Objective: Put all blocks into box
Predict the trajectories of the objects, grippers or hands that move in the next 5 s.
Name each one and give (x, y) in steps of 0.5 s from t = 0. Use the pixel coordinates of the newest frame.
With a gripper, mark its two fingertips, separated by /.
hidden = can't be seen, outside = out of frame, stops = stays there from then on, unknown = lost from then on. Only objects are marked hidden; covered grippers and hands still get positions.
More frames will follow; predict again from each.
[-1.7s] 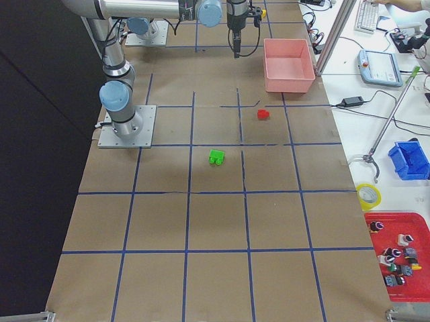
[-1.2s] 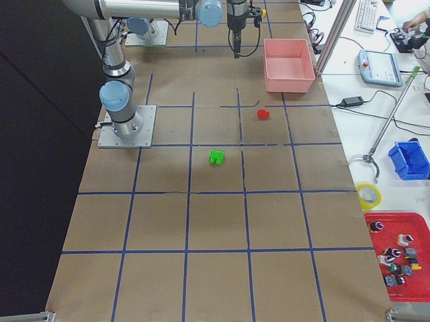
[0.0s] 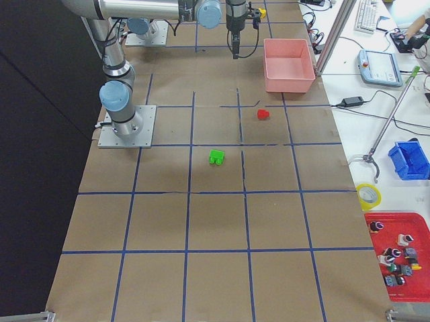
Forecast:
robot's left gripper: outside outside outside outside outside outside outside outside outside/(215, 2) (207, 3)/(216, 6) (208, 5)/(216, 8)
robot's right gripper: (236, 46)/(236, 59) (235, 47)/(234, 60) (234, 51)/(234, 63) (232, 65)/(233, 79) (224, 95)/(225, 111) (227, 123)/(225, 140) (222, 139)/(219, 155) (220, 143)/(218, 160) (221, 146)/(219, 162) (219, 149)/(217, 165) (216, 150)/(214, 166)

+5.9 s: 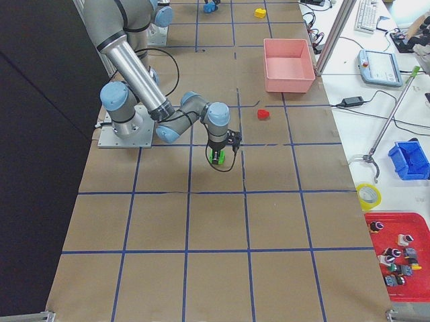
green block: (217, 157) (220, 152) (236, 125) (253, 97) (265, 63) hidden hidden hidden (275, 73) stops
blue block: (210, 7) (210, 7) hidden hidden hidden (263, 3) hidden hidden hidden (286, 63) (286, 63)
robot's left gripper: (208, 8)/(217, 11) (209, 8)/(217, 11) (212, 7)/(218, 9) outside outside outside/(265, 3) (275, 15)/(277, 19) (281, 24)/(283, 29) (280, 37)/(283, 42) (287, 36)/(293, 42) (284, 12)/(289, 20)
robot's right gripper: (217, 154)/(215, 164) (220, 149)/(219, 160) (231, 129)/(232, 141) (253, 93)/(255, 104) (265, 59)/(267, 69) (274, 48)/(276, 58) (283, 41)/(287, 54) (285, 38)/(291, 53) (278, 49)/(285, 64) (263, 71)/(271, 84) (255, 87)/(258, 100)

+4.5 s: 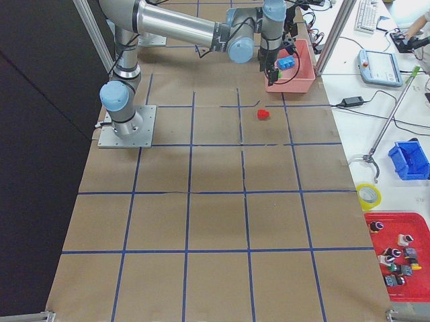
red block: (263, 114) (263, 114) (263, 114) (263, 114) (263, 114) (263, 114) (267, 97) (271, 80) (275, 62) (274, 63) (273, 66)
robot's left gripper: (287, 35)/(293, 42) (283, 10)/(288, 18) outside outside (265, 9)/(260, 14) (263, 14)/(258, 18) (261, 15)/(257, 19) (259, 11)/(256, 15) (263, 3)/(260, 7) outside/(267, 4) (271, 8)/(274, 12)
robot's right gripper: (262, 72)/(270, 86) (254, 87)/(257, 101) (254, 99)/(254, 112) (258, 105)/(258, 119) (258, 108)/(258, 121) (258, 111)/(258, 120) (262, 110)/(263, 115) (264, 98)/(265, 103) (270, 62)/(269, 68) (275, 50)/(275, 55) (276, 45)/(276, 57)

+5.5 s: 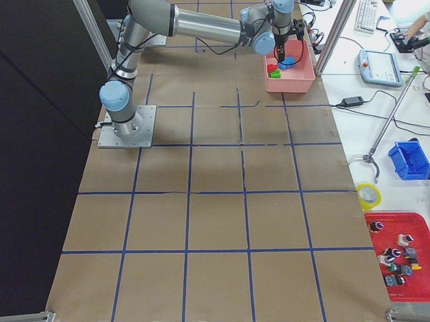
yellow block: hidden (283, 44) (290, 59) (297, 71) stops
robot's left gripper: (276, 26)/(281, 30) (280, 45)/(286, 48) (285, 44)/(295, 48) (287, 24)/(295, 30) (275, 1)/(280, 8) outside/(256, 2) outside outside outside stops
robot's right gripper: (278, 47)/(279, 62) (264, 56)/(267, 71) (243, 61)/(245, 75) (223, 59)/(226, 73) (223, 46)/(226, 60) (217, 43)/(218, 57) (216, 43)/(216, 55) (217, 43)/(217, 56) (220, 44)/(220, 56) stops

